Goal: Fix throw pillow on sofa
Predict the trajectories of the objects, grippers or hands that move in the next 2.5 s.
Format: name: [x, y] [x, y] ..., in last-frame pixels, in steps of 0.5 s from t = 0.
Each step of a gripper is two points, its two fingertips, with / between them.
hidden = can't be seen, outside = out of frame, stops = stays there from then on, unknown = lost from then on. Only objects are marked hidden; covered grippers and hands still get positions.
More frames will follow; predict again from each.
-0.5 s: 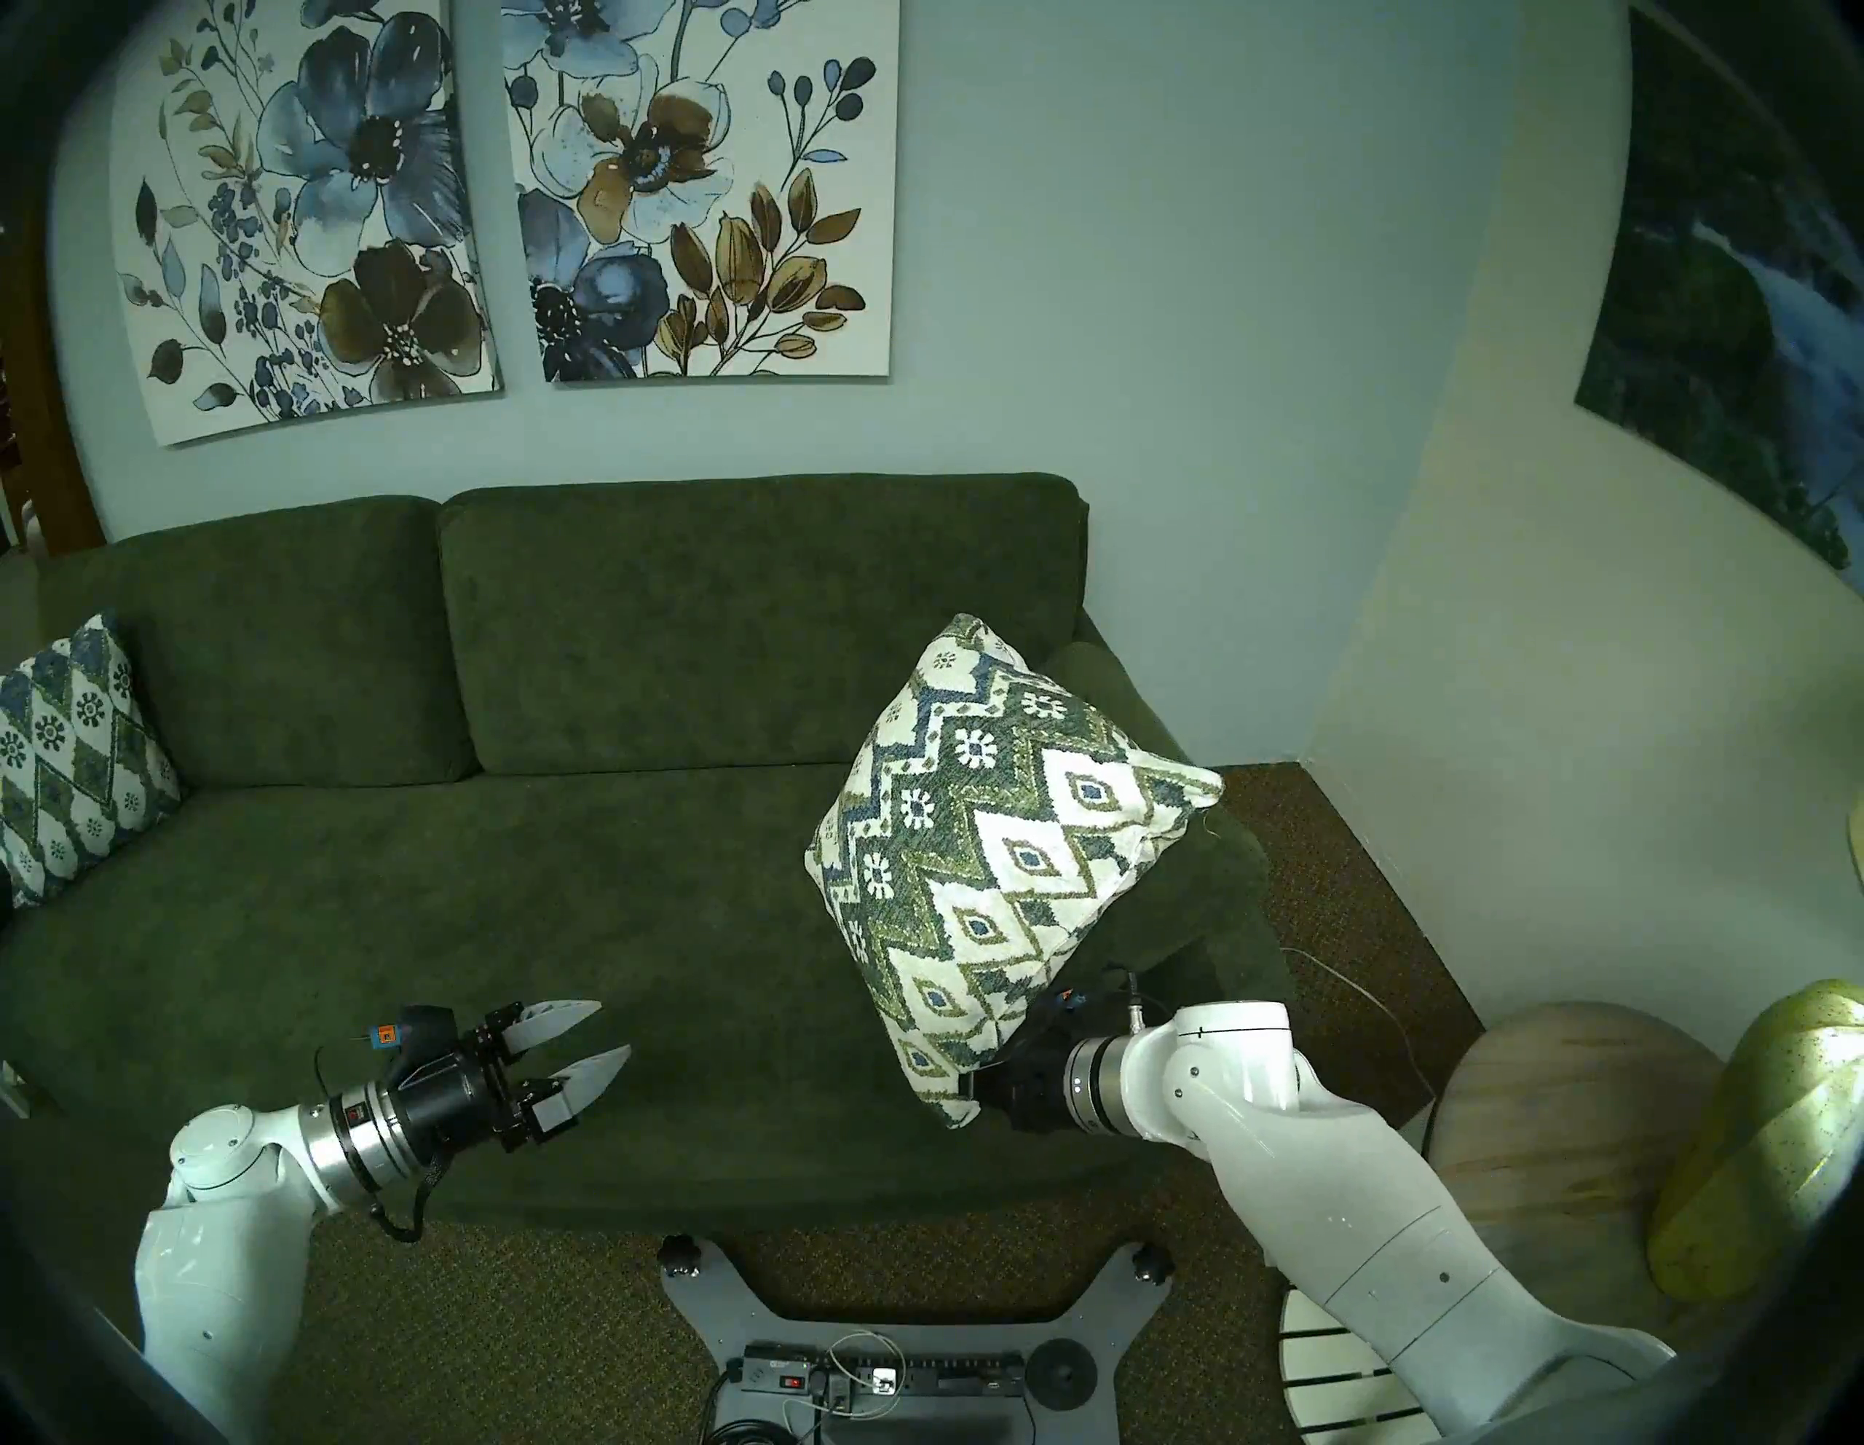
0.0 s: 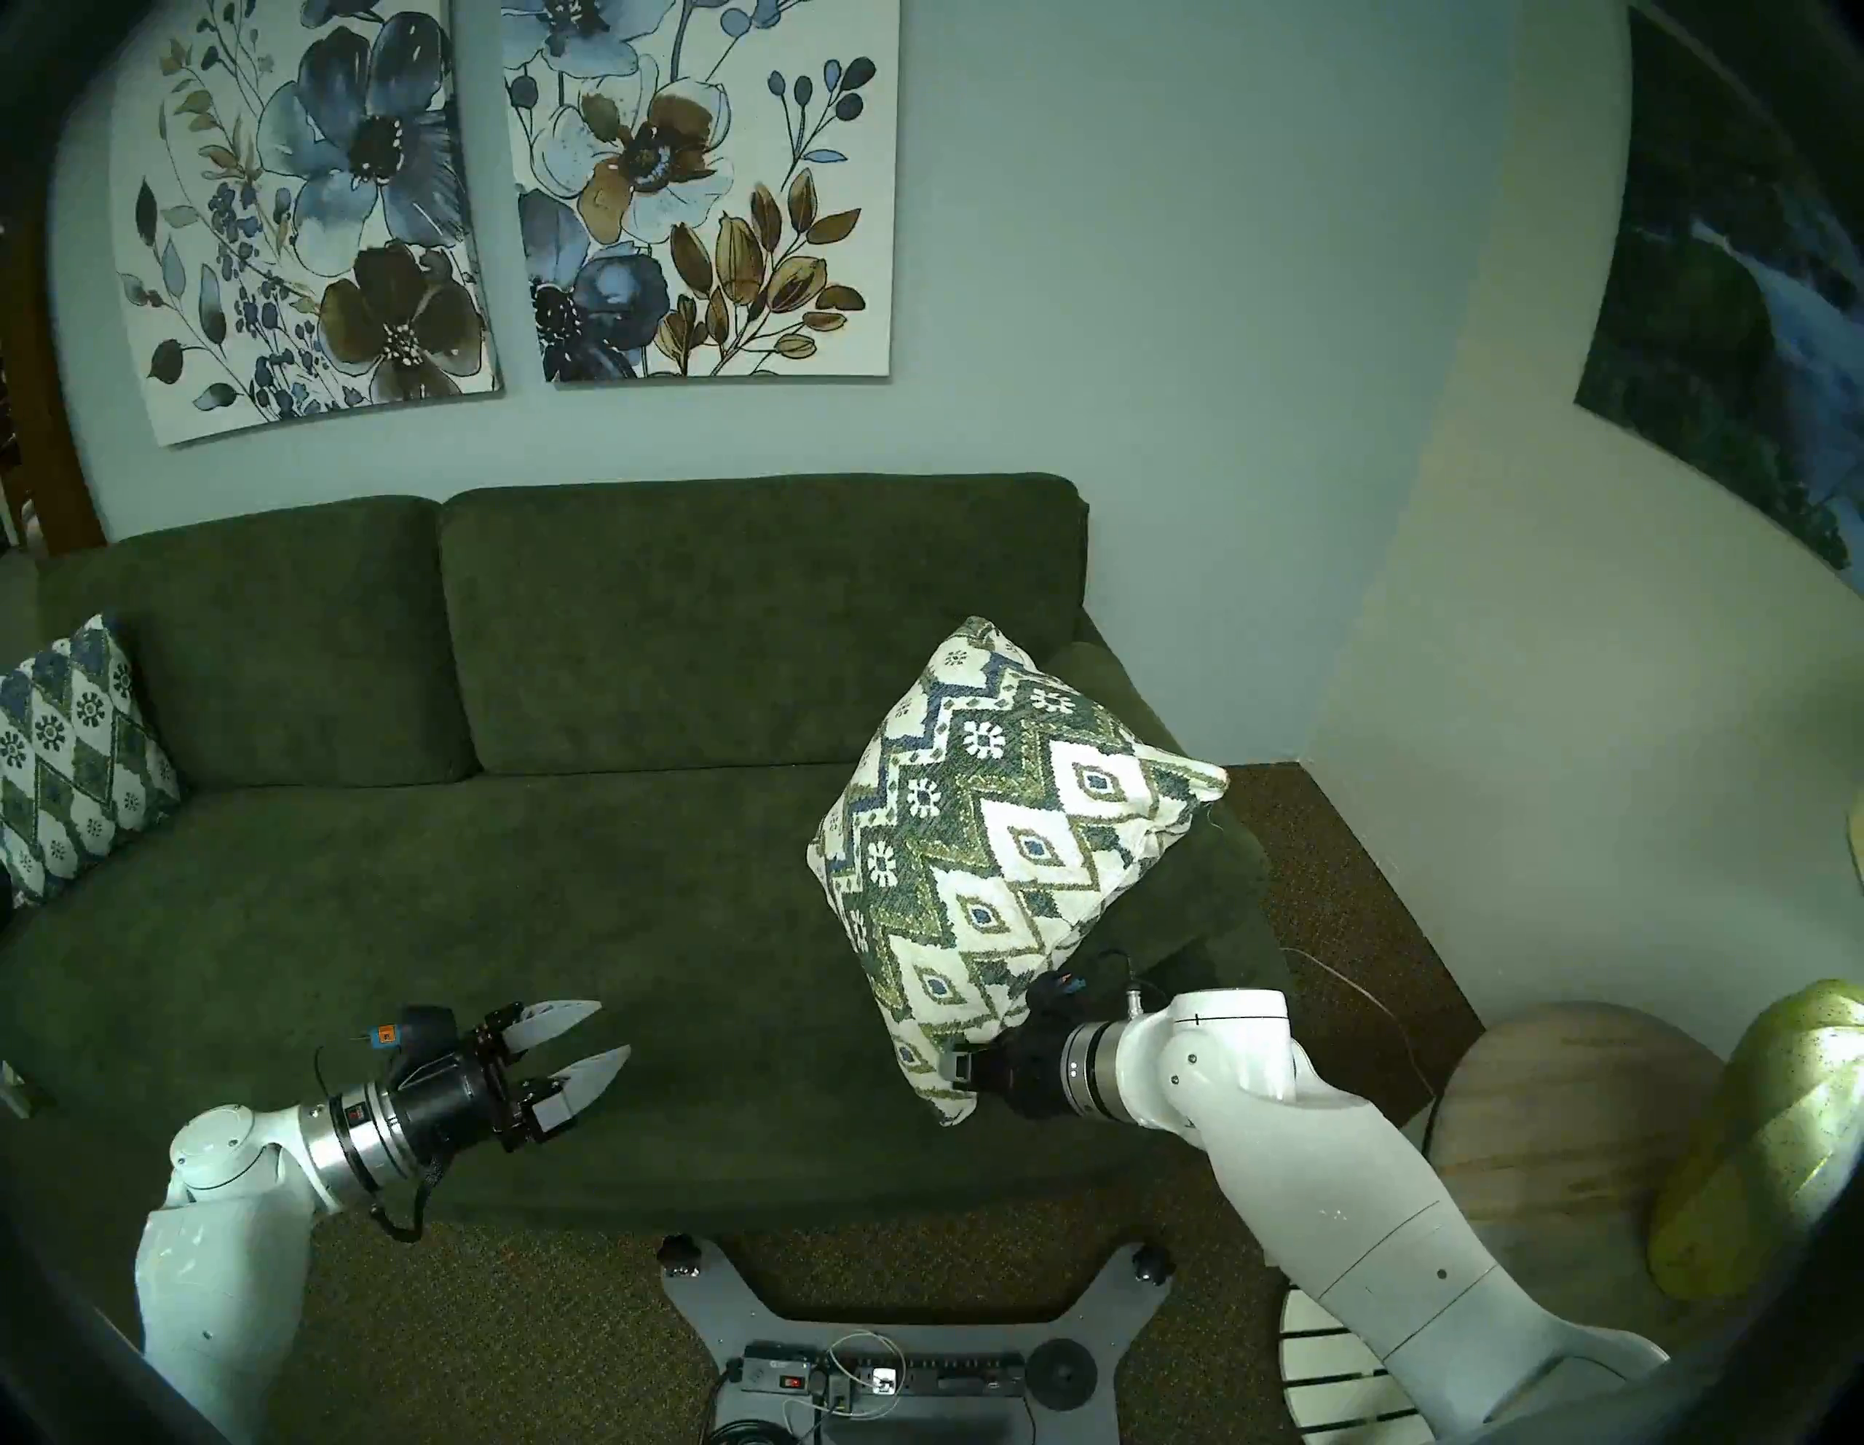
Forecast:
robot's right gripper: [990, 1073]/[988, 1073] [1069, 1030]/[1000, 1029] [1157, 960]/[1084, 960] [1224, 862]/[1143, 867] [1280, 816]/[1189, 829] [1326, 876]/[1232, 888]

